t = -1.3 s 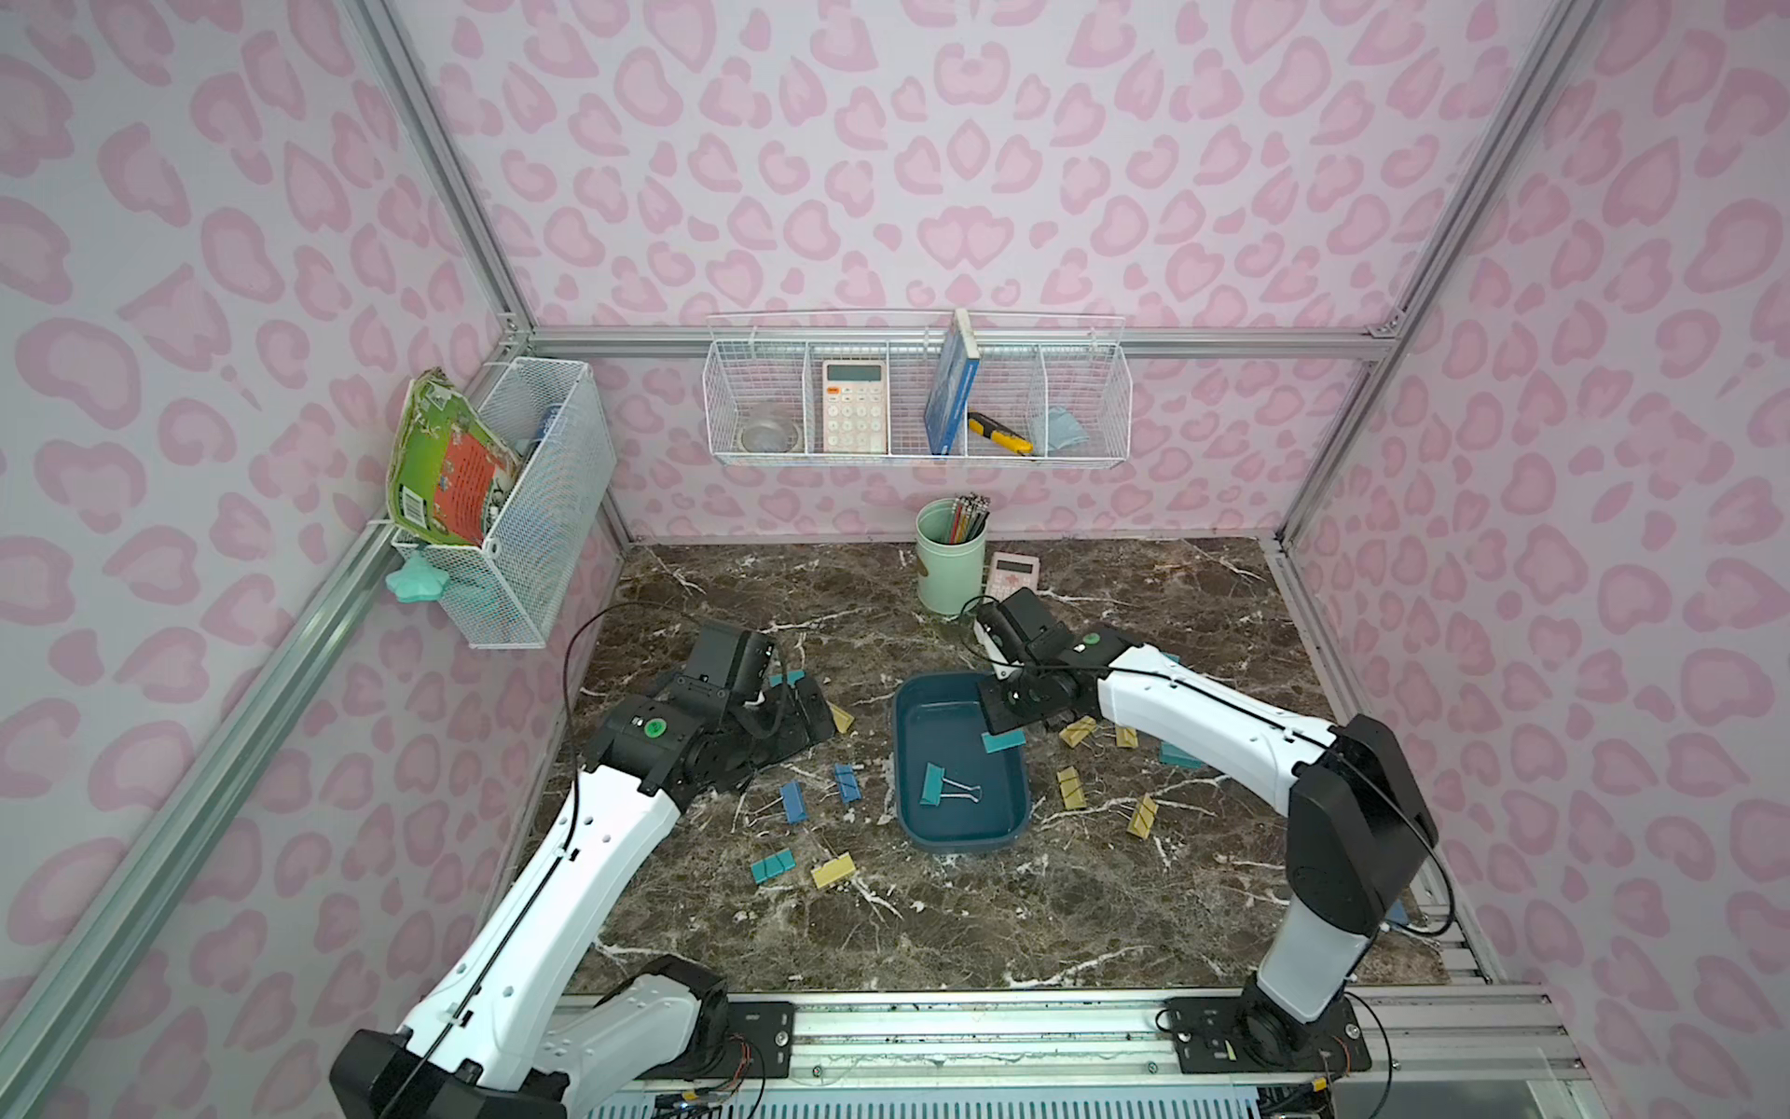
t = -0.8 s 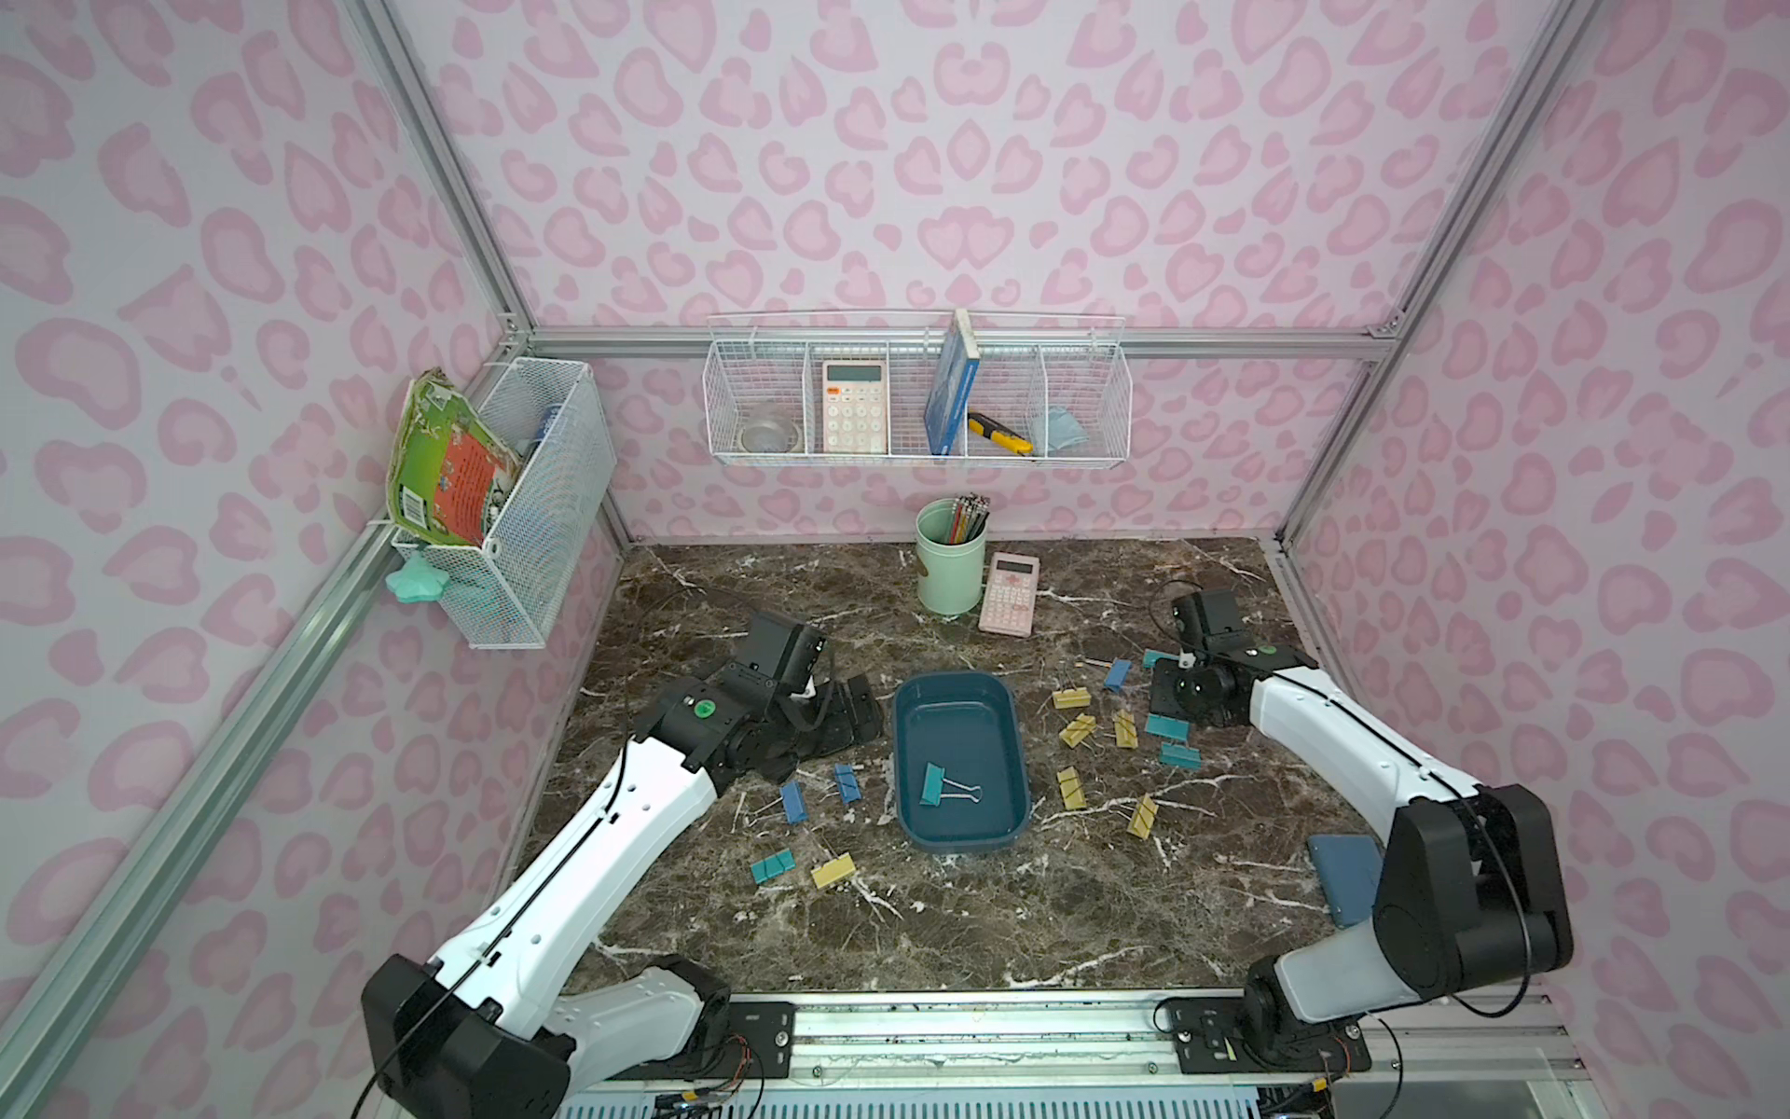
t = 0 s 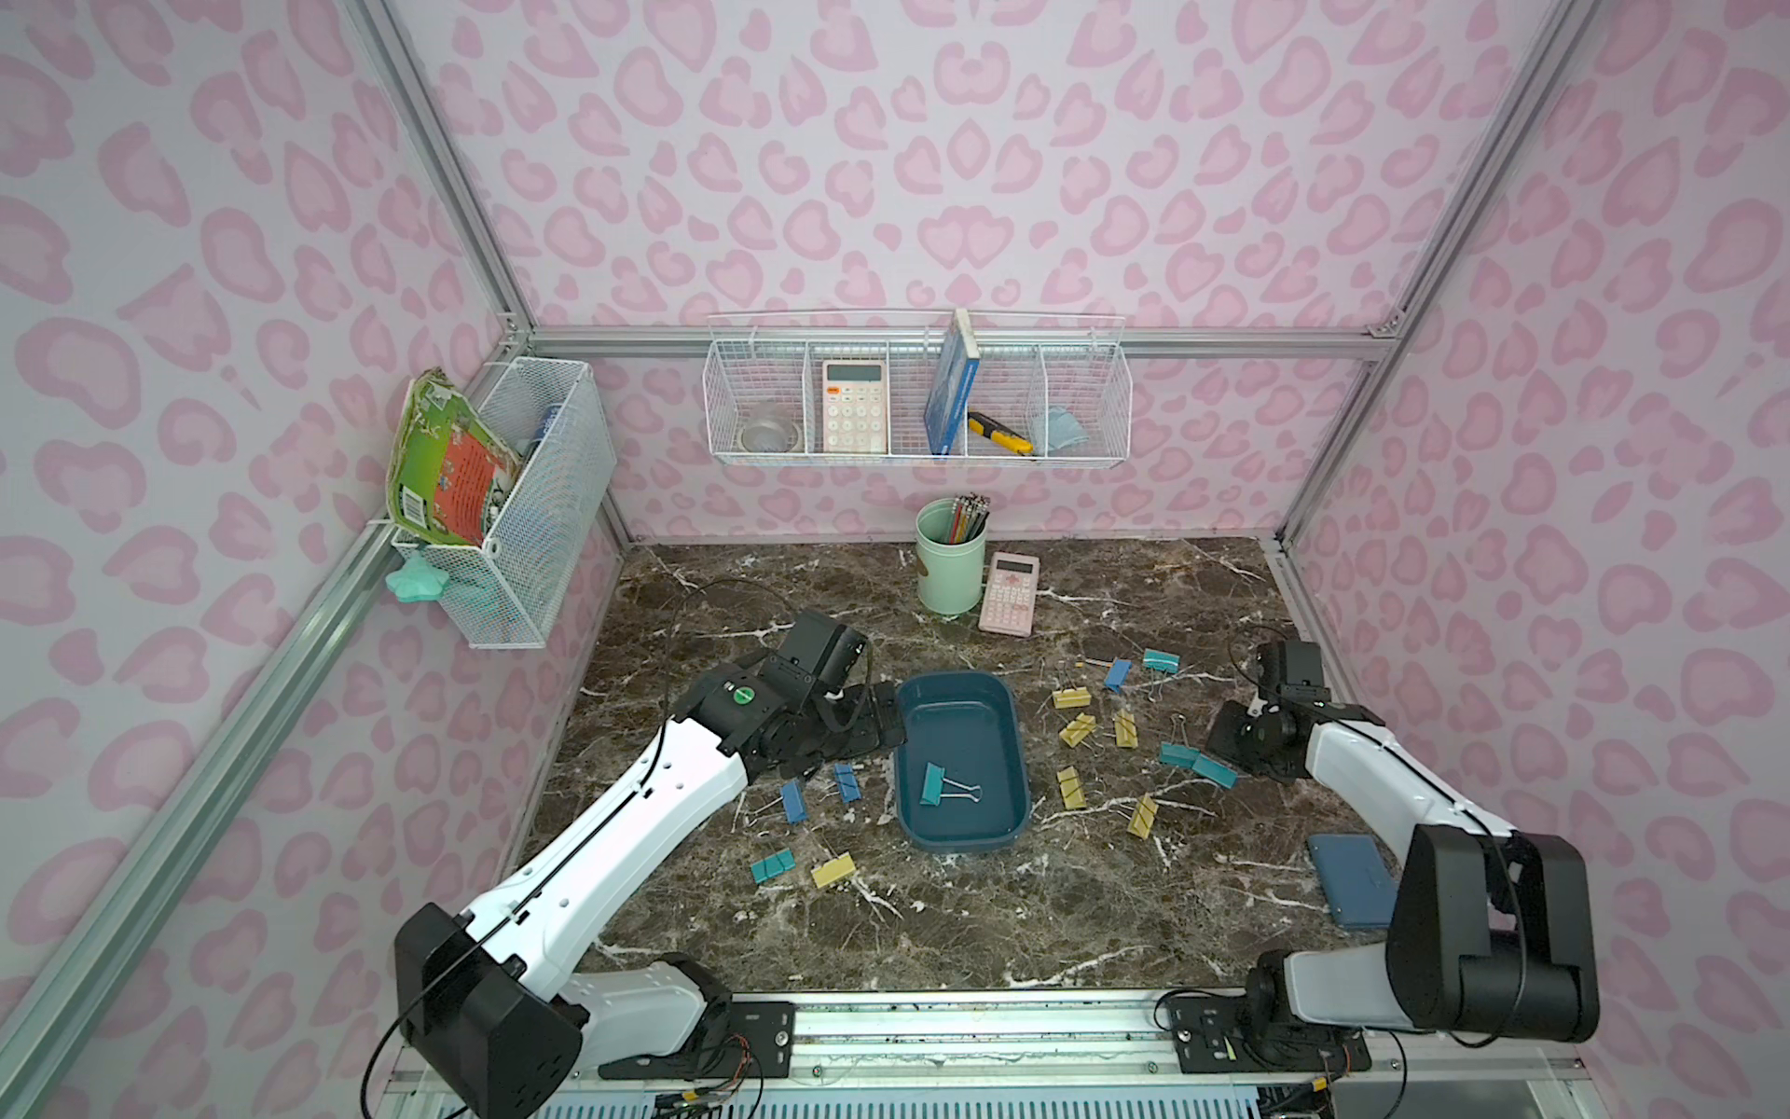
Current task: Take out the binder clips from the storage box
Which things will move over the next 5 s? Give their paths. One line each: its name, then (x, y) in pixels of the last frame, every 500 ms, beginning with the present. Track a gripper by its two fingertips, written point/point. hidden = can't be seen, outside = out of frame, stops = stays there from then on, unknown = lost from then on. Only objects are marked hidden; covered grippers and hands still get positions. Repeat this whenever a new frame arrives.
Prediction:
teal binder clip: (1217, 769) (1189, 815) stops
teal binder clip: (940, 786) (940, 786) (940, 786) (940, 786) (940, 786) (942, 786) (938, 769) (926, 739) hidden (677, 836) (677, 836)
robot's left gripper: (834, 742)/(905, 719) (859, 733)/(915, 714) (879, 735)/(925, 716) (948, 750)/(960, 744) (961, 777)/(971, 771) (958, 791)/(971, 783) (959, 767)/(960, 766) (881, 721)/(883, 720) (723, 819)/(724, 818) (709, 832)/(710, 830) (688, 847)/(730, 800)
robot's right gripper: (1229, 747)/(1231, 748) (1189, 792)/(1216, 806) (1122, 697)/(1157, 702) (1075, 701)/(1141, 703) (1102, 709)/(1171, 711) (1104, 711)/(1174, 713) (1099, 713)/(1169, 716) (1047, 709)/(1113, 703) (987, 714)/(1051, 700) (981, 760)/(1022, 749) (1004, 777)/(1010, 776)

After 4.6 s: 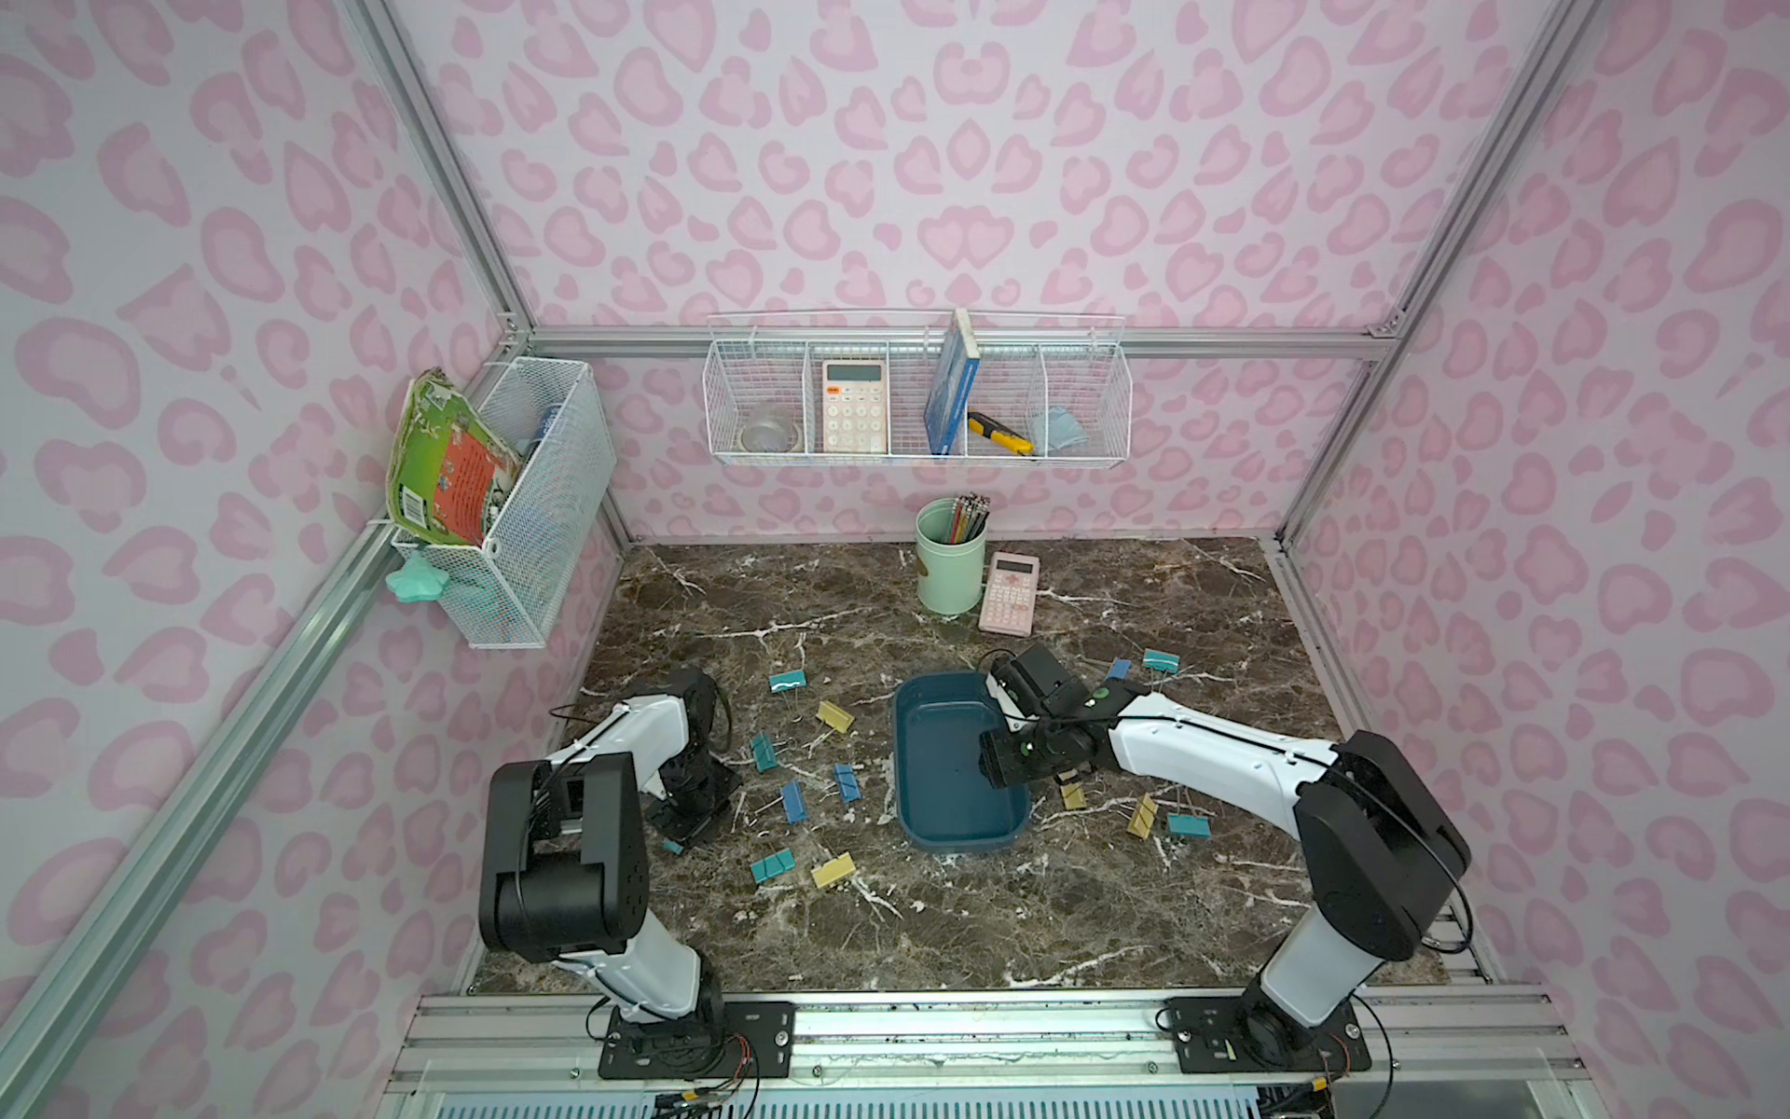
dark teal storage box: (959, 761) (963, 761) (977, 783) (995, 795) (989, 778) (965, 757) (954, 747) stops
robot's left gripper: (711, 837)/(714, 834) (683, 834)/(728, 782) (687, 813)/(735, 756) (699, 813)/(746, 756) (698, 807)/(746, 748) (691, 795)/(743, 730) (677, 788)/(732, 723) (637, 778)/(703, 728) (653, 742)/(720, 714) (670, 710)/(735, 691) (673, 702)/(738, 685)
robot's right gripper: (981, 767)/(1021, 757) (1003, 774)/(1006, 773) (1034, 774)/(1038, 773) (1080, 801)/(1085, 800) (1026, 775)/(1031, 775) (999, 754)/(1004, 754) (983, 733)/(1033, 735) (1132, 668)/(1210, 681) (1221, 707)/(1299, 730) (1194, 698)/(1269, 706) (1188, 681)/(1261, 683)

